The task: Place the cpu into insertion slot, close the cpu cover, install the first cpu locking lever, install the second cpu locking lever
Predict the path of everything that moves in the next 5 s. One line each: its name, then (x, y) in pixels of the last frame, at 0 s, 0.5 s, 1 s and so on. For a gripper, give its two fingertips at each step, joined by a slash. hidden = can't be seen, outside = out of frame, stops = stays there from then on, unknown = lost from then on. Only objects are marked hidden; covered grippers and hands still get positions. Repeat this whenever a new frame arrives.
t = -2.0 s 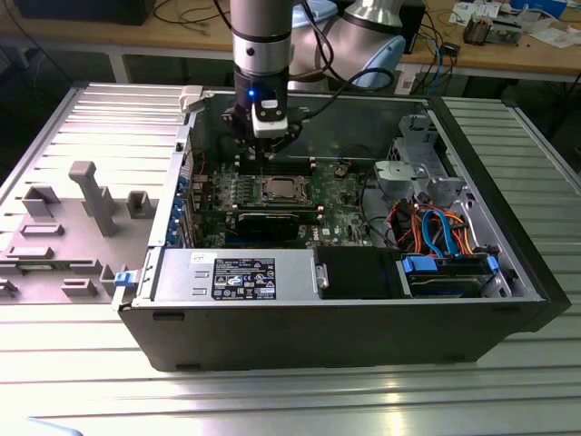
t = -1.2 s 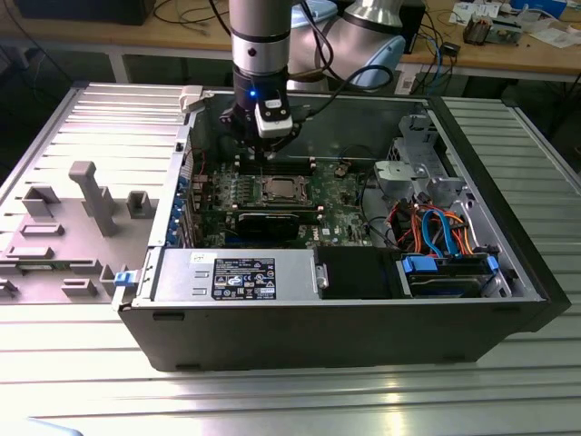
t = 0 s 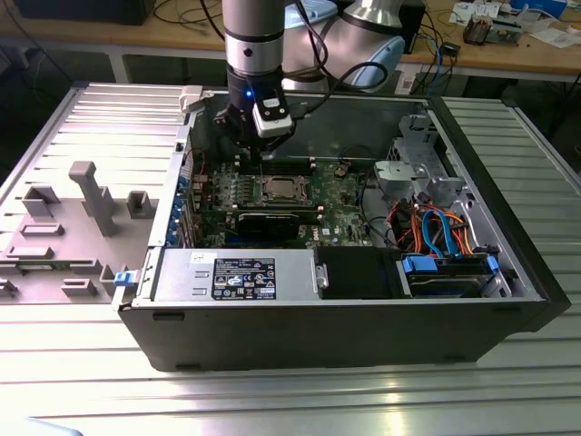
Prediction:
gripper: (257, 165)/(256, 165) (256, 165)/(256, 165) (253, 165)/(253, 165) (253, 163)/(252, 163) (253, 161)/(252, 161) (253, 158)/(252, 158) (253, 156)/(252, 156) (253, 154)/(252, 154) (253, 153)/(252, 153) (254, 153)/(254, 153) (259, 153)/(259, 153)

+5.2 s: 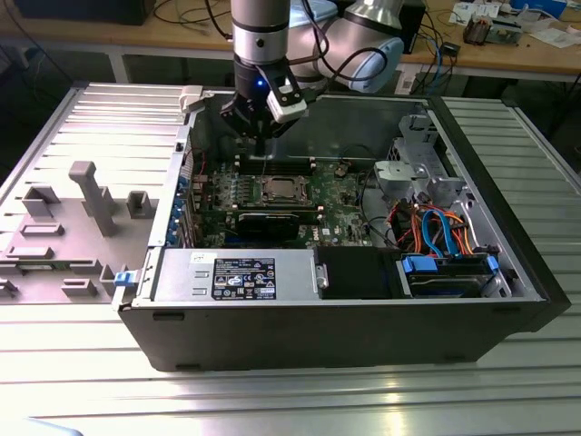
gripper: (260, 154)/(260, 154) (263, 155)/(263, 155) (264, 156)/(264, 156) (265, 156)/(265, 156) (269, 157)/(268, 157) (271, 158)/(270, 158) (273, 158)/(272, 158) (278, 160)/(278, 160) stops

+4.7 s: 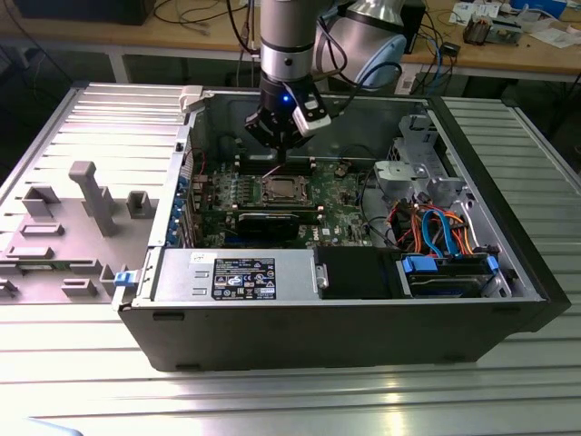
gripper: (281, 162)/(281, 162) (283, 162)/(282, 162) (285, 163)/(285, 163) (289, 168)/(289, 168) (292, 173)/(292, 173) stops

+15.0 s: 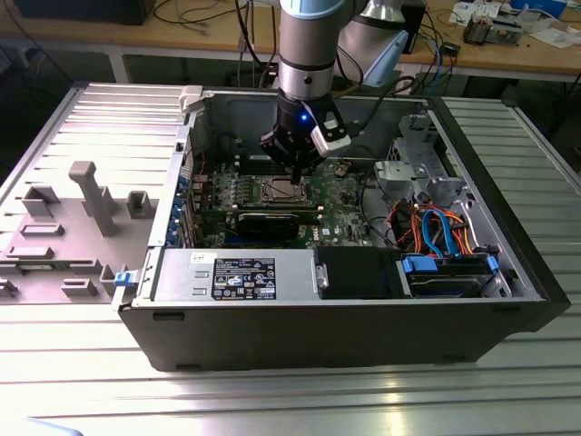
gripper: (295, 181)/(295, 181) (295, 179)/(295, 179) (296, 182)/(295, 182) (296, 188)/(295, 188) (296, 188)/(295, 188) (296, 188)/(295, 188) (296, 188)/(295, 188) (294, 189)/(294, 189) (294, 191)/(293, 191) (291, 193)/(291, 193) (286, 195)/(285, 195)

